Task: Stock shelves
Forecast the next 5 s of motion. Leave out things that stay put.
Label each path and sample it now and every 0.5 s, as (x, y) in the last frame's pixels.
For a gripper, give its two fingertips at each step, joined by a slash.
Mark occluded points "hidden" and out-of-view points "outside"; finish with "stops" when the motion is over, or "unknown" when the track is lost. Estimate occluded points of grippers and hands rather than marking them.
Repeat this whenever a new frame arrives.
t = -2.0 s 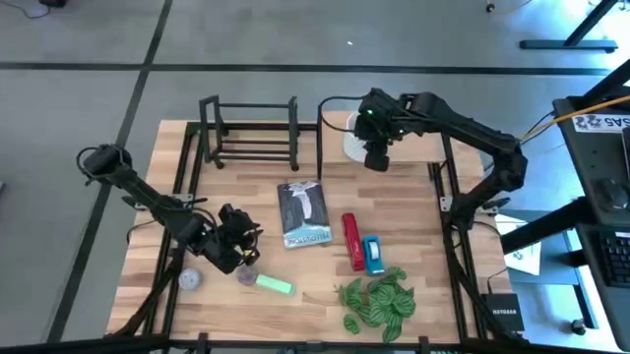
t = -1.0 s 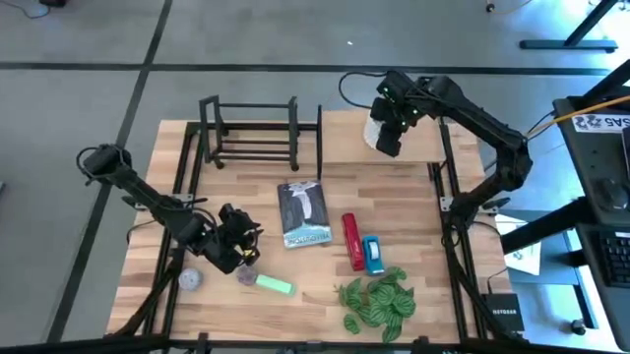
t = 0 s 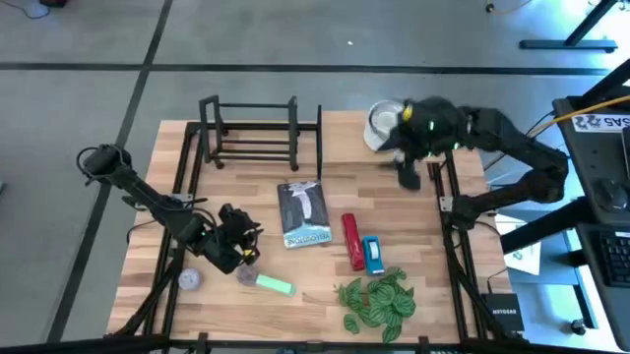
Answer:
mint green stapler: (276, 284) (276, 284) (276, 284) (275, 284) (285, 268) (296, 253) (382, 173) (417, 140) (431, 136) stops
right gripper: (377, 150)/(386, 135) (331, 274)/(323, 260) (281, 286)/(282, 267) (281, 294)/(287, 279) (292, 277)/(298, 264) (302, 261)/(308, 248) (382, 185)/(394, 177) (414, 149)/(426, 145) (426, 140)/(438, 138) (423, 139)/(437, 137) (420, 138)/(436, 136)

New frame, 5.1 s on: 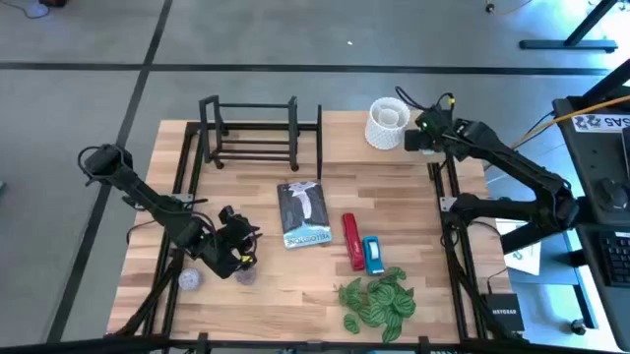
red stapler: (352, 242) (352, 242) (352, 242) (352, 242) (352, 242) (352, 242) (352, 242) (349, 243) (374, 190) (400, 162) (425, 134)
right gripper: (419, 138)/(436, 136) (416, 136)/(438, 132) (387, 177)/(398, 166) (357, 218)/(357, 201) (351, 228)/(361, 214) (344, 238)/(365, 228) (340, 244)/(364, 236) (341, 244)/(355, 236) (366, 190)/(381, 182) (392, 160)/(407, 156) (417, 131)/(433, 131)

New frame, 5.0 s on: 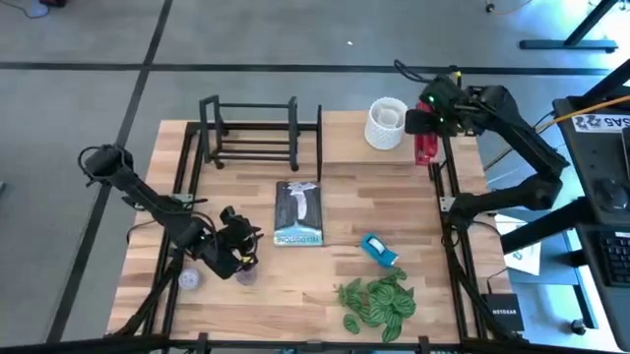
red stapler: (425, 134) (426, 130) (421, 126) (415, 126) (417, 127) (419, 126) (416, 128) (416, 132) stops
right gripper: (417, 131)/(433, 131) (418, 127)/(434, 126) (413, 124)/(429, 123) (408, 124)/(424, 122) (409, 125)/(425, 123) (411, 125)/(426, 122) (408, 126)/(425, 123) (405, 126)/(427, 122) (401, 126)/(426, 121) (390, 126)/(409, 118) (379, 127)/(392, 114)

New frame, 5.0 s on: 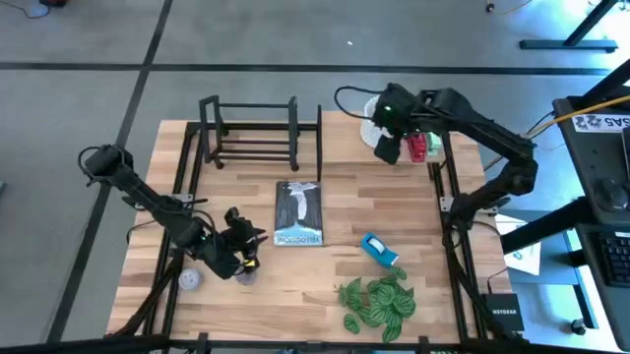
right gripper: (379, 127)/(392, 114) (380, 122)/(388, 114) (382, 121)/(389, 114) (377, 121)/(385, 114) (372, 128)/(381, 119) (368, 137)/(376, 124) (363, 147)/(372, 130) (356, 232)/(373, 216) (373, 256)/(393, 237) (377, 262)/(393, 246) (375, 258)/(385, 244)

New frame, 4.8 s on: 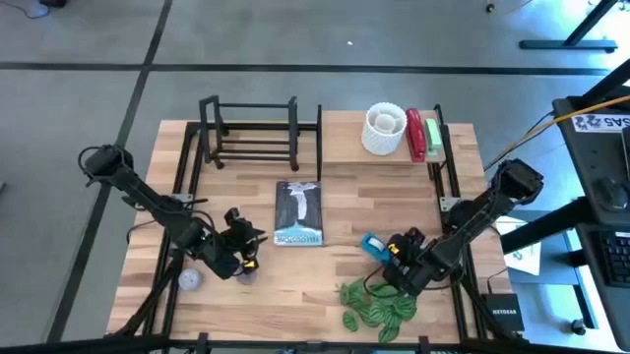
blue tape dispenser: (379, 250) (367, 244) (344, 174) (340, 158) (336, 142) stops
right gripper: (379, 260)/(390, 247) (368, 255)/(378, 241) (342, 185)/(355, 176) (336, 168)/(351, 161) (331, 151)/(346, 146) (328, 141)/(344, 137) (328, 141)/(344, 137) (328, 141)/(344, 137) (327, 142)/(346, 137) (326, 143)/(349, 137) (332, 145)/(356, 136)

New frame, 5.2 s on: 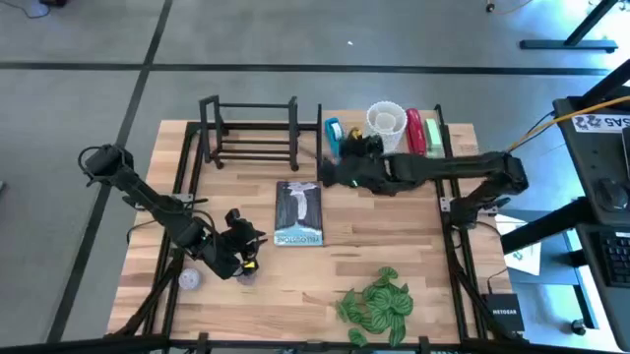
green leafy plant: (376, 307) (376, 307) (376, 307) (376, 307) (376, 307) (376, 307) (372, 291) (366, 245) (363, 206) (354, 189) (349, 179)
right gripper: (339, 146)/(362, 136) (368, 257)/(391, 237) (377, 296)/(399, 273) (381, 317)/(403, 293) (383, 328)/(403, 305) (384, 324)/(399, 307) (379, 308)/(393, 294) (369, 265)/(383, 252) (363, 224)/(377, 212) (354, 205)/(369, 193) (349, 193)/(363, 181)

